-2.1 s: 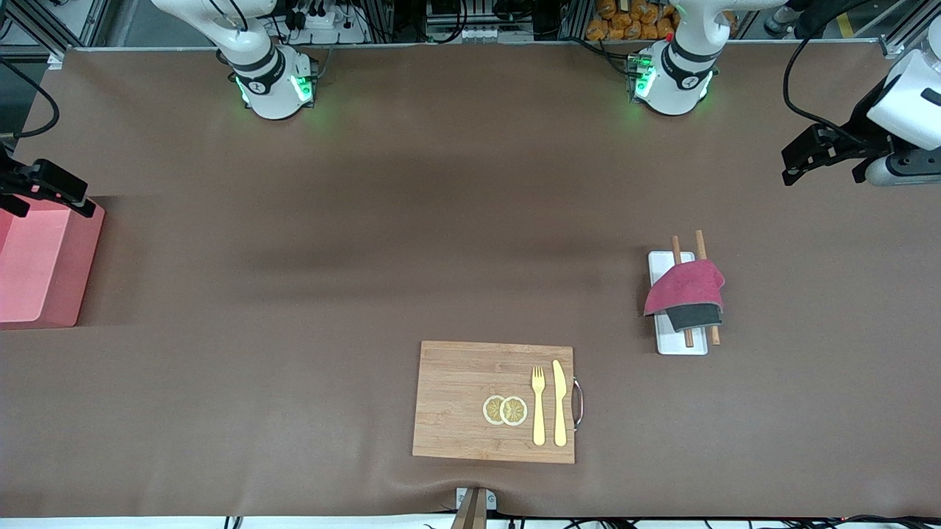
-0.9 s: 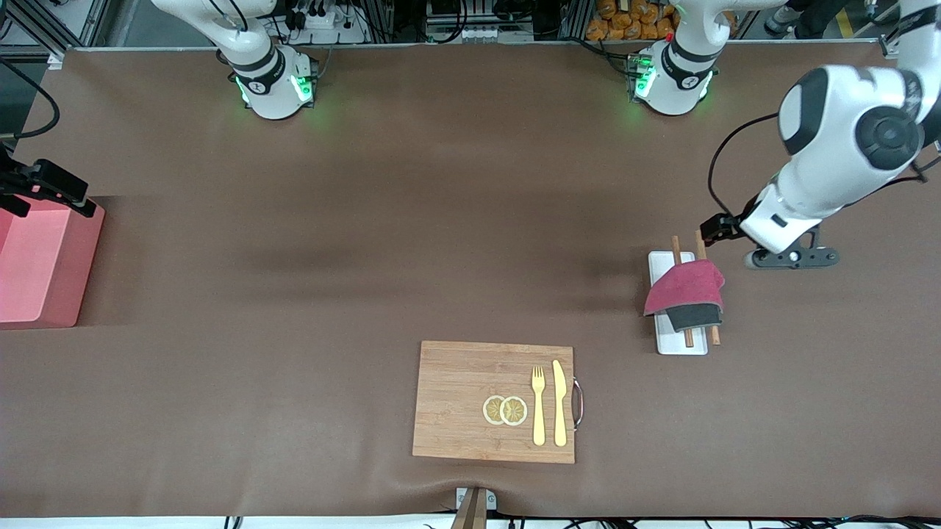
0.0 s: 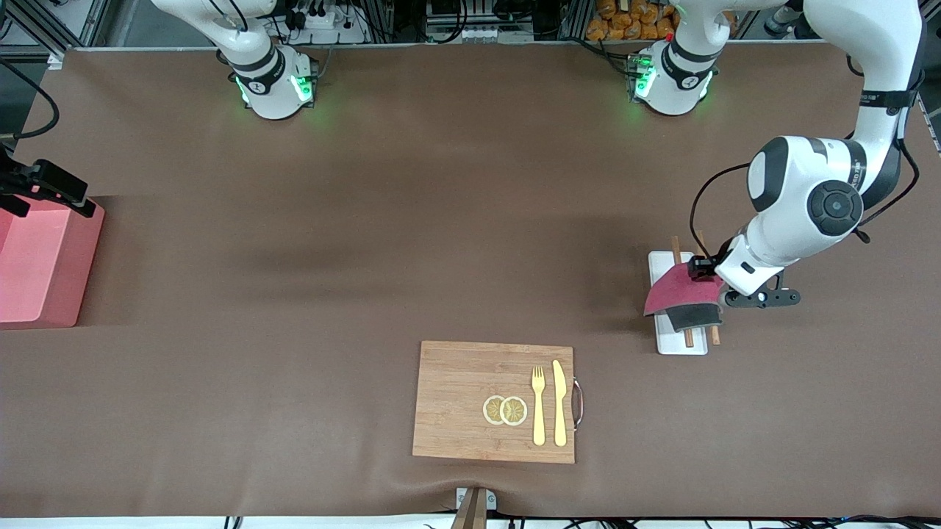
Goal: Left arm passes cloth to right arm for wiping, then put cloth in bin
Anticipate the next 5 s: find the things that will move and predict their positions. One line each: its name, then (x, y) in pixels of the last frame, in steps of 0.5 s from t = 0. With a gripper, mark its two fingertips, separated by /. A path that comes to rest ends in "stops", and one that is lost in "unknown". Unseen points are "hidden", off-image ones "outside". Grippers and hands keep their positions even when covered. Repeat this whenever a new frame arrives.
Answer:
pink and gray cloth: (687, 294) (687, 294) (685, 294) (683, 289) (613, 264) (511, 232) (416, 206) (347, 194) (335, 201) (342, 217) (346, 214)
robot's left gripper: (694, 277)/(722, 276) (698, 278)/(713, 277) (710, 279)/(711, 279) (707, 272)/(708, 272) (614, 236)/(615, 236) (515, 199)/(516, 199) (402, 177)/(402, 176) (338, 167)/(339, 167) (322, 182)/(323, 181) (333, 205)/(333, 205) (331, 206)/(333, 204)
robot's right gripper: (29, 212)/(91, 212) (28, 212)/(90, 212) (29, 211)/(90, 211) (35, 214)/(95, 215) (43, 218)/(103, 217) (66, 200)/(120, 206) (160, 177)/(190, 209) (228, 193)/(249, 235) (286, 197)/(309, 238) (318, 184)/(340, 222) (345, 200)/(352, 211)

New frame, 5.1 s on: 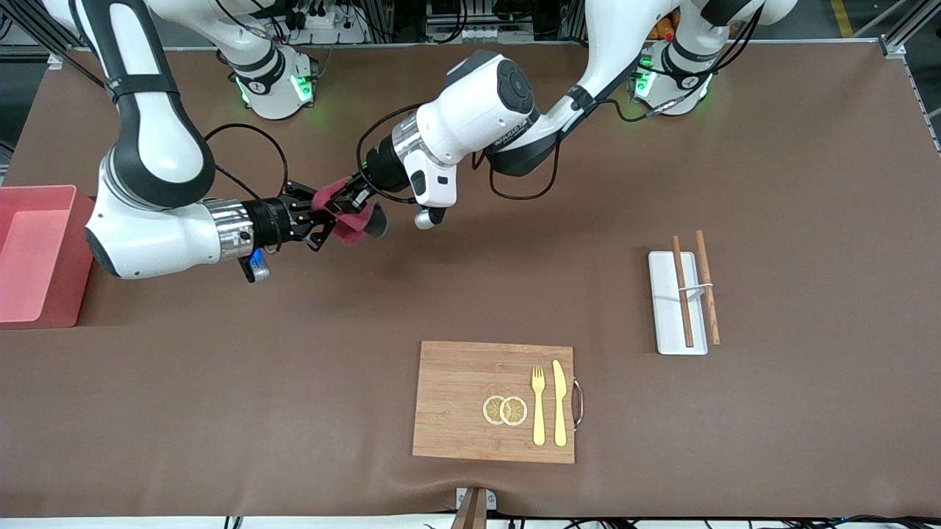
pink and gray cloth: (347, 213) (363, 227) (377, 254) (312, 273) (202, 280) (201, 281) (232, 281) (265, 281) (299, 282) (244, 279) (95, 256)
robot's left gripper: (329, 207)/(333, 201) (345, 211)/(369, 180) (451, 212)/(491, 184) (571, 219)/(622, 200) (665, 213)/(726, 206) (747, 205)/(811, 199) (797, 204)/(862, 192) (806, 203)/(869, 193) (806, 203)/(869, 193) (802, 198)/(865, 189) (795, 193)/(858, 184)
robot's right gripper: (348, 203)/(351, 209) (343, 214)/(344, 215) (377, 248)/(378, 249) (324, 275)/(325, 275) (199, 284)/(200, 284) (124, 277)/(125, 277) (227, 283)/(229, 283) (324, 276)/(325, 277) (358, 272)/(359, 272) (236, 282)/(238, 283) (78, 260)/(79, 260)

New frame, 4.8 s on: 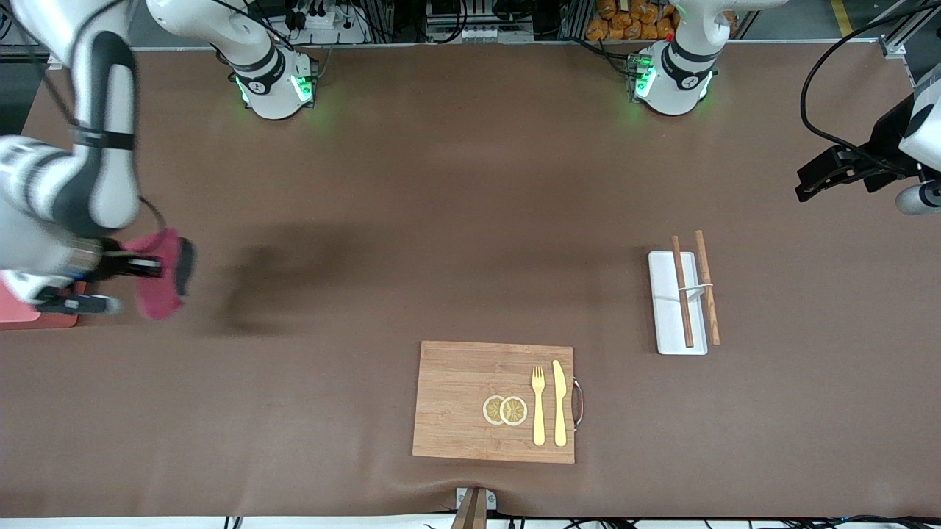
pink and gray cloth: (159, 270) (12, 237) (19, 251) (30, 263) stops
robot's left gripper: (801, 196)/(864, 187) (790, 189)/(853, 180) (789, 189)/(852, 181) (786, 189)/(849, 181) (786, 189)/(849, 181) (785, 189)/(848, 181) (787, 189)/(850, 180) (787, 188)/(849, 180) (787, 188)/(849, 180) (787, 185)/(850, 177) (791, 177)/(856, 171)
robot's right gripper: (157, 272)/(159, 272) outside outside (22, 271)/(43, 263) outside outside/(25, 261) (69, 269)/(116, 272) (56, 239)/(102, 246) (40, 226)/(88, 233) (47, 224)/(96, 229) (38, 208)/(90, 215)

